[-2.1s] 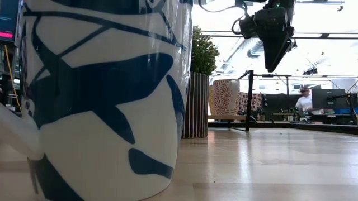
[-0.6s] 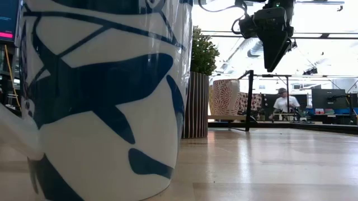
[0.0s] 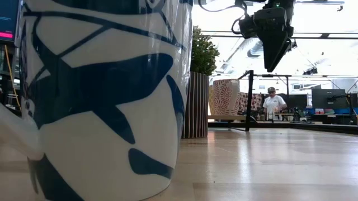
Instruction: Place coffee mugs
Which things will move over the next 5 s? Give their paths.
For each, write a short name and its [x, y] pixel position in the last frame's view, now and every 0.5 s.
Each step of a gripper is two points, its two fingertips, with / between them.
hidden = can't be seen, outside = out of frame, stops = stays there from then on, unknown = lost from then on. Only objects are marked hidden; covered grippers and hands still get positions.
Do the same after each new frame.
robot's left gripper: [86, 70]/[84, 69] [89, 72]/[86, 70] [89, 84]/[86, 83] [88, 102]/[85, 102] [87, 58]/[87, 58] [139, 23]/[139, 23] [165, 61]/[165, 61] [154, 73]/[154, 73] [145, 82]/[145, 82] [139, 87]/[139, 87] [138, 87]/[139, 87]
robot's right gripper: [269, 69]/[271, 71] [267, 68]/[269, 71] [267, 68]/[269, 71] [267, 68]/[269, 71] [266, 68]/[268, 71] [262, 68]/[264, 70] [262, 67]/[264, 70] stops

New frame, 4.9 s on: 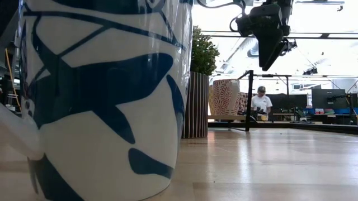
robot's left gripper: [139, 87]/[139, 87] [138, 82]/[138, 82] [125, 41]/[125, 40] outside outside outside outside outside outside outside [51, 22]/[51, 22]
robot's right gripper: [264, 67]/[266, 70] [266, 65]/[268, 68] [264, 65]/[265, 68] [272, 63]/[273, 67] [270, 65]/[270, 68] [267, 66]/[268, 69] stops

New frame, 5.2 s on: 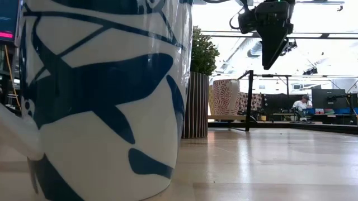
robot's left gripper: [96, 16]/[96, 15] [147, 23]/[147, 23] [160, 50]/[160, 50] [165, 71]/[165, 71] [165, 81]/[165, 81] [164, 90]/[164, 90] [161, 92]/[161, 92] [159, 94]/[159, 95] [159, 94]/[159, 94] [160, 82]/[160, 82] [161, 47]/[162, 45]
robot's right gripper: [267, 66]/[268, 69] [289, 64]/[290, 63] [286, 45]/[288, 47] [282, 43]/[285, 45] stops

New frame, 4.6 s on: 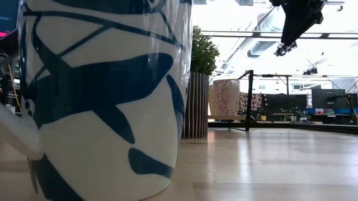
robot's left gripper: [160, 80]/[161, 80] [160, 33]/[160, 31] outside outside [55, 21]/[53, 19] [47, 23]/[44, 21] stops
robot's right gripper: [284, 43]/[286, 45] [280, 43]/[283, 45] [268, 39]/[272, 40] [248, 46]/[253, 46] [312, 70]/[312, 74] outside outside outside outside outside outside

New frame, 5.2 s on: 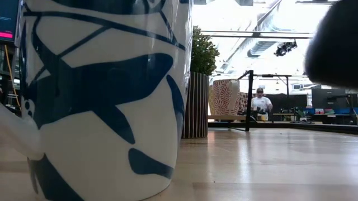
black mug: [340, 45] [275, 21] [227, 23] [207, 32] [202, 42] [202, 52] [200, 60] [200, 74] [199, 84] [201, 89] [201, 91]
robot's left gripper: [48, 22]/[45, 20] [51, 23]/[47, 21] [82, 13]/[80, 12] [103, 7]/[102, 6] [103, 9]/[103, 8] [103, 9]/[103, 8] [106, 8]/[106, 7] stops
robot's right gripper: outside [275, 22]/[275, 22] [229, 24]/[229, 24] [212, 36]/[212, 36] [199, 48]/[199, 48] [199, 72]/[199, 72] [191, 69]/[191, 69] [190, 81]/[190, 81] [192, 90]/[192, 90] [193, 90]/[193, 90] [196, 91]/[196, 91]

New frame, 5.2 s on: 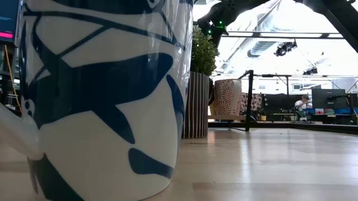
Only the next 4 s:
robot's right gripper: [195, 91]/[195, 91] [192, 90]/[192, 90] [190, 90]/[190, 90] [189, 94]/[189, 94] [188, 94]/[188, 94] [187, 91]/[186, 90] [184, 78]/[184, 77] [190, 57]/[189, 58] [186, 73]/[186, 73]

